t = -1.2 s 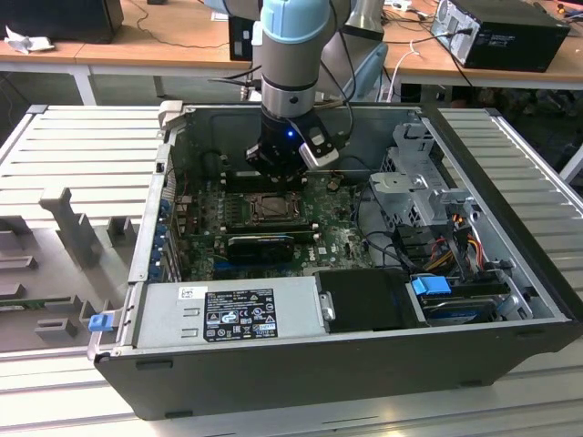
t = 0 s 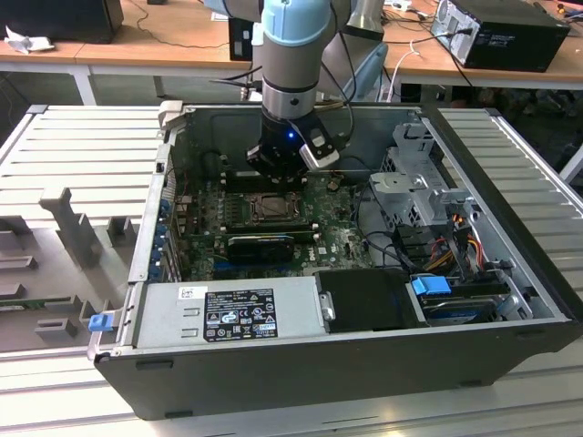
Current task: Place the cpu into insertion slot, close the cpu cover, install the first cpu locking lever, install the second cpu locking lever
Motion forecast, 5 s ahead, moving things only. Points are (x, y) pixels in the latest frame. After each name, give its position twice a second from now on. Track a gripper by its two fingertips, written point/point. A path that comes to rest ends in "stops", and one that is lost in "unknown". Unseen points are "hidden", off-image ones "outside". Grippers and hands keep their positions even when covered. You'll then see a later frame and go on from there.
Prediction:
gripper: (281, 201)/(281, 201) (282, 194)/(282, 195) (282, 196)/(282, 196) (282, 196)/(282, 196) (283, 198)/(282, 198) (283, 197)/(282, 197) (283, 194)/(283, 194) (284, 196)/(283, 196) (284, 197)/(284, 197) (284, 192)/(284, 192) (285, 187)/(284, 188)

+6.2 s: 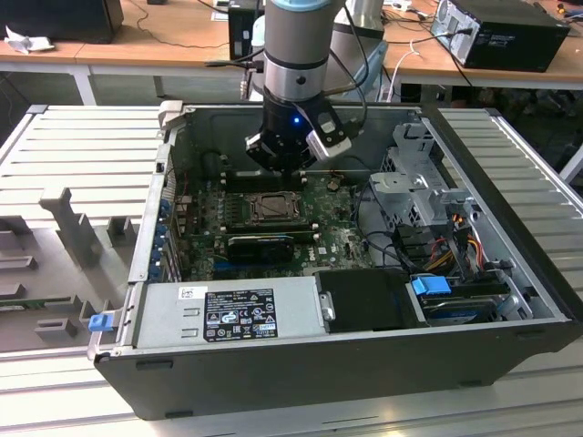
gripper: (285, 197)/(285, 197) (285, 201)/(285, 201) (285, 203)/(284, 203) (286, 209)/(285, 209) (286, 211)/(285, 211) (286, 214)/(286, 215) (286, 217)/(286, 217) (281, 222)/(281, 222) stops

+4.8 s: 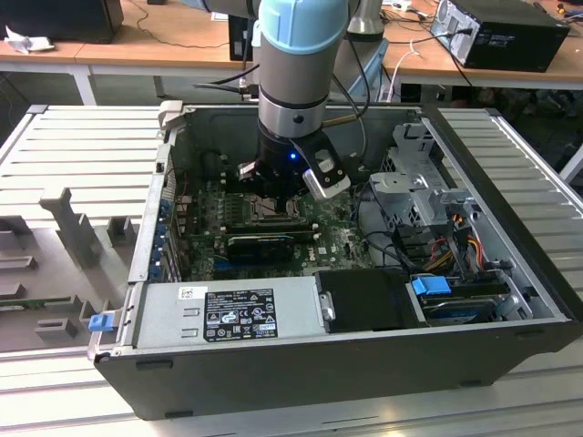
gripper: (281, 222)/(281, 222) (281, 222)/(281, 222) (281, 222)/(281, 222) (274, 223)/(274, 223) (269, 228)/(268, 228) (262, 231)/(262, 231) (257, 231)/(257, 232) (257, 232)/(256, 232) (253, 235)/(253, 235) stops

